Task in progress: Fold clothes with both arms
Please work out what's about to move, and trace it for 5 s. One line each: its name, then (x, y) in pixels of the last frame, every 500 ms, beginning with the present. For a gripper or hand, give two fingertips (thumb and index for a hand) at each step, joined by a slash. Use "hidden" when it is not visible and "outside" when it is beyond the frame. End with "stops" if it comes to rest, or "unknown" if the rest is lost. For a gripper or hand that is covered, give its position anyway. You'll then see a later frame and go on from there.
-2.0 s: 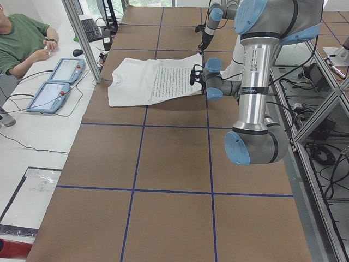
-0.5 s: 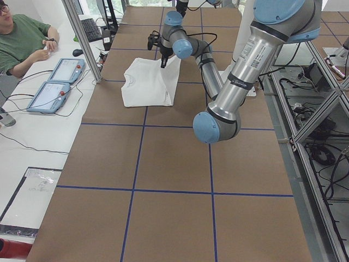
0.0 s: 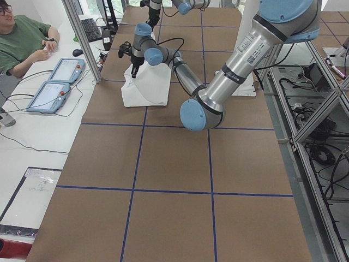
white T-shirt: (146, 80) (146, 81) (145, 82) (145, 82) (145, 82) (145, 82) (145, 82) (143, 85) (140, 91) (136, 97) (135, 99)
hand on the left: (48, 50)/(50, 53) (48, 50)/(50, 53) (48, 50)/(50, 53) (48, 50)/(50, 53) (48, 50)/(50, 53) (48, 50)/(50, 53) (48, 50)/(50, 53) (49, 52)/(51, 55) (50, 57)/(52, 61) (51, 62)/(54, 66) (52, 56)/(54, 60)
hand on the right: (43, 44)/(48, 51) (42, 44)/(48, 51) (42, 44)/(48, 51) (42, 45)/(48, 51) (42, 44)/(48, 51) (42, 44)/(48, 51) (42, 43)/(48, 50) (43, 44)/(48, 51) (45, 46)/(49, 52) (47, 48)/(51, 53) (39, 44)/(40, 49)
robot's left gripper: (134, 78)/(134, 78) (124, 91)/(124, 91) (124, 97)/(124, 97) (127, 102)/(131, 94) (143, 105)/(148, 95) (157, 107)/(159, 97) (160, 106)/(161, 100) (160, 103)/(160, 103) (147, 113)/(147, 112) (125, 119)/(125, 119) (111, 121)/(114, 118)
robot's right gripper: (151, 31)/(151, 31) (138, 42)/(139, 42) (137, 48)/(137, 48) (134, 48)/(138, 43) (134, 46)/(138, 40) (134, 46)/(138, 40) (133, 46)/(138, 40) (133, 46)/(138, 40) (134, 47)/(138, 40) (135, 50)/(139, 44) (139, 61)/(145, 56)

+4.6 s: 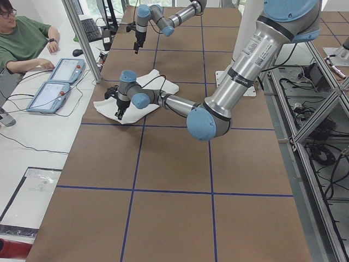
white T-shirt: (135, 98) (135, 99) (135, 100) (134, 102) (134, 102) (134, 102) (134, 102) (134, 101) (134, 101) (139, 96) (149, 89)
hand on the left: (51, 64)/(54, 68) (52, 53)/(54, 57) (53, 43)/(53, 47) (54, 33)/(53, 37) outside outside outside outside outside outside outside
hand on the right: (48, 48)/(51, 53) (36, 43)/(36, 48) (23, 38)/(21, 43) (11, 33)/(7, 38) (11, 37)/(10, 42) (10, 39)/(11, 43) (8, 39)/(11, 44) (8, 38)/(11, 43) (8, 38)/(11, 43) stops
robot's left gripper: (120, 119)/(120, 119) (111, 122)/(116, 117) (113, 125)/(121, 115) stops
robot's right gripper: (136, 53)/(141, 47) (141, 64)/(146, 59) (143, 73)/(147, 69) (144, 76)/(147, 73) (145, 77)/(147, 73) (146, 78)/(148, 74) (147, 78)/(148, 75) (147, 78)/(148, 76) (147, 76)/(147, 76) (146, 71)/(146, 71) (167, 64)/(167, 64)

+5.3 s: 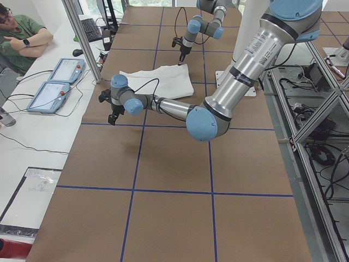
robot's right gripper: (180, 66)/(180, 65) (184, 67)/(185, 65) (182, 72)/(181, 65) (185, 76)/(182, 67) (188, 77)/(185, 68) (188, 74)/(186, 70) (186, 70)/(185, 69) (188, 62)/(188, 61) (193, 64)/(190, 58) (178, 70)/(176, 62) (165, 75)/(163, 68)

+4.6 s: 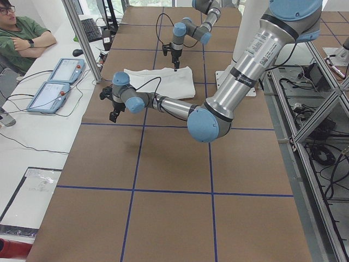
robot's left gripper: (114, 122)/(122, 112) (115, 122)/(123, 112) (115, 122)/(123, 112) (115, 122)/(123, 112) (115, 122)/(123, 112) (115, 122)/(123, 112) (115, 122)/(123, 112) (122, 118)/(129, 108) (150, 107)/(154, 96) (175, 99)/(176, 87) (186, 98)/(186, 86)
robot's right gripper: (173, 72)/(171, 64) (164, 76)/(162, 69) (164, 76)/(163, 72) (165, 76)/(164, 73) (166, 70)/(166, 70) (168, 64)/(168, 64) (168, 66)/(166, 61) (169, 64)/(168, 57) (178, 59)/(179, 54) (182, 61)/(185, 58) (182, 61)/(185, 58)

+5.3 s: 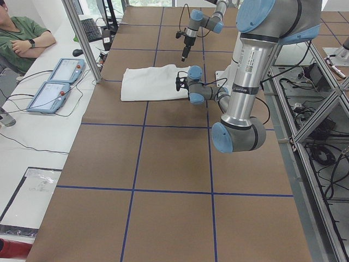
white T-shirt: (159, 83) (159, 83) (159, 83) (159, 83) (159, 83) (159, 83) (159, 83) (160, 83) (165, 81) (170, 80) (170, 81)
green-handled reacher stick: (90, 49) (90, 49) (90, 49) (90, 49) (90, 49) (80, 40) (69, 30) (58, 22) (43, 21) (28, 20) (26, 21)
hand on the left: outside outside outside outside (34, 42)/(38, 47) (29, 49)/(31, 54) (22, 58)/(25, 62) (17, 62)/(20, 66) (20, 48)/(23, 52) (23, 35)/(27, 38) (31, 35)/(34, 38)
hand on the right: (11, 41)/(12, 46) (11, 41)/(12, 46) (11, 40)/(12, 45) (35, 38)/(39, 41) (64, 35)/(71, 35) (62, 32)/(69, 31) (58, 29)/(64, 28) (52, 27)/(57, 24) (38, 23)/(38, 23) (25, 19)/(20, 22) (23, 18)/(18, 22)
robot's left gripper: (189, 99)/(189, 87) (189, 97)/(189, 89) (190, 94)/(190, 91) (190, 91)/(190, 90) (190, 90)/(190, 90) (191, 90)/(191, 90) (191, 90)/(191, 90) (191, 90)/(191, 89) (192, 86)/(192, 86) (202, 70)/(202, 70) (197, 71)/(197, 71)
robot's right gripper: (182, 61)/(185, 58) (182, 61)/(185, 58) (184, 62)/(187, 59) (188, 66)/(194, 62) (188, 69)/(196, 66) (186, 72)/(194, 69) (186, 73)/(193, 70) (187, 74)/(191, 72) (188, 68)/(189, 68) (196, 52)/(196, 52) (192, 53)/(192, 53)

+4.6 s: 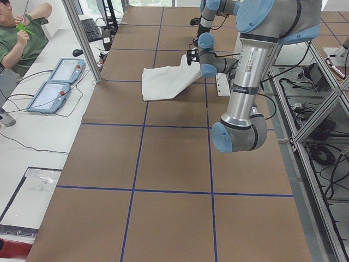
white T-shirt: (171, 80) (169, 81) (167, 82) (165, 84) stops
green-handled reacher stick: (23, 20) (27, 21) (31, 22) (35, 23) (36, 22) (37, 21) (37, 18) (36, 14) (36, 10) (31, 7) (27, 6)
hand on the left: (24, 31)/(28, 34) (33, 36)/(37, 39) (42, 41)/(46, 45) (49, 44)/(52, 49) stops
hand on the right: (21, 17)/(15, 21) (24, 19)/(19, 23) (27, 20)/(24, 24) (30, 20)/(27, 25) (30, 19)/(26, 24) (30, 18)/(26, 23) (31, 14)/(26, 18) (32, 9)/(27, 11) (33, 3)/(27, 4) stops
robot's left gripper: (204, 68)/(204, 68) (191, 74)/(191, 73) (170, 83)/(170, 83) (159, 85)/(160, 85) (153, 89)/(154, 86) (150, 93)/(153, 83) (155, 95)/(159, 85) (161, 96)/(165, 87) (148, 97)/(151, 89) (124, 98)/(128, 90) (114, 102)/(121, 93)
robot's right gripper: (197, 50)/(197, 50) (188, 55)/(189, 55) (174, 64)/(174, 63) (165, 64)/(165, 64) (158, 66)/(160, 64) (151, 65)/(157, 59) (153, 65)/(158, 59) (152, 63)/(156, 56) (152, 63)/(156, 56) (154, 64)/(158, 58) (157, 71)/(163, 65)

